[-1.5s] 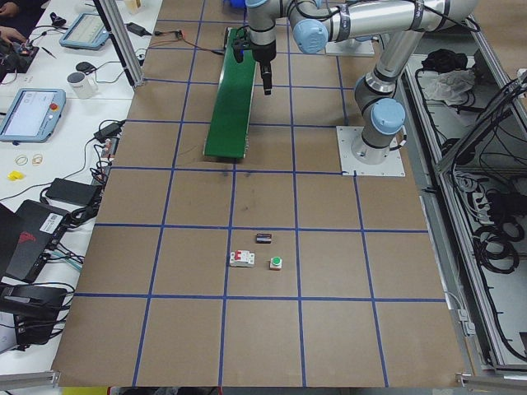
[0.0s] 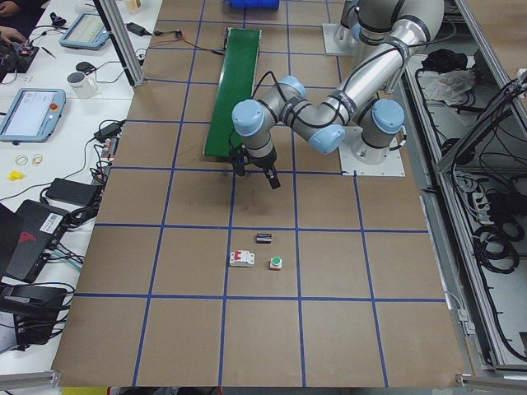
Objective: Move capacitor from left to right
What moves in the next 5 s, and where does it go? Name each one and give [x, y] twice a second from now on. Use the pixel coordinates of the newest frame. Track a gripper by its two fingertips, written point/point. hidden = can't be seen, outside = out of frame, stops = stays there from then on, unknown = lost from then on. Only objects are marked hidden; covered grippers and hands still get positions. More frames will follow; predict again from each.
dark cylindrical capacitor: [263, 238] [263, 238] [263, 238] [263, 238] [263, 238] [263, 238] [263, 238] [262, 233] [259, 224] [246, 191] [224, 136]
robot's left gripper: [276, 185]/[268, 165] [280, 225]/[271, 204] [279, 237]/[270, 216] [275, 243]/[269, 221] [272, 245]/[269, 227] [271, 244]/[270, 230] [271, 244]/[270, 231] [269, 244]/[268, 232] [266, 239]/[266, 231] [250, 191]/[252, 183] [227, 144]/[230, 138]

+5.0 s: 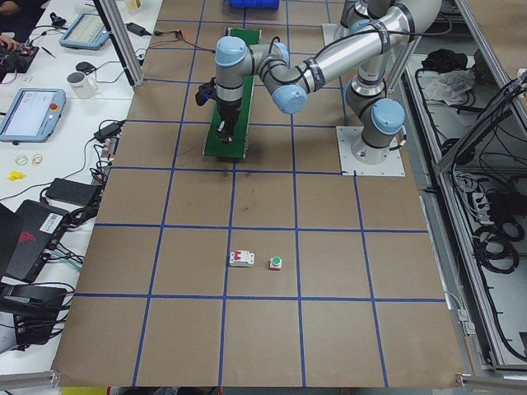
dark cylindrical capacitor: [224, 136] [224, 137] [223, 138] [224, 137] [225, 130] [227, 123] [229, 115] [231, 105] [232, 98] [233, 92] [234, 85]
robot's left gripper: [227, 144]/[230, 138] [222, 143]/[225, 136] [225, 145]/[226, 138] [227, 145]/[228, 139] [234, 134]/[237, 117] [248, 107]/[250, 89] [252, 103]/[254, 86] [252, 104]/[254, 87] [252, 104]/[254, 87] [255, 103]/[256, 86] [258, 98]/[258, 83]
robot's right gripper: outside outside outside outside outside outside [243, 21]/[242, 11] [241, 36]/[241, 25] [242, 40]/[244, 31] stops

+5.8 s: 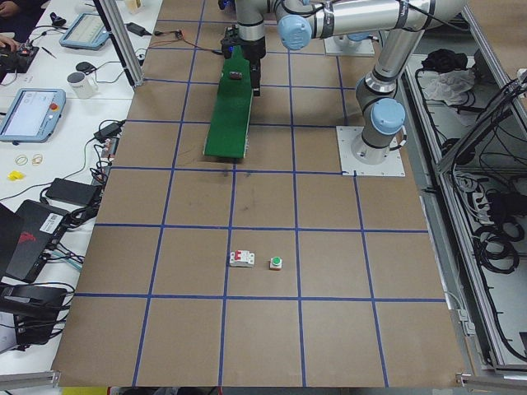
dark cylindrical capacitor: [236, 75] [236, 69] [237, 63] [238, 58] [238, 52] [239, 49] hidden hidden hidden hidden hidden
robot's right gripper: [244, 40]/[245, 32] [244, 40]/[245, 32] [243, 40]/[244, 33] [241, 41]/[243, 34] [242, 44]/[243, 36] [242, 46]/[243, 37] [243, 46]/[243, 38] [242, 39]/[242, 35] [233, 11]/[232, 7] outside outside

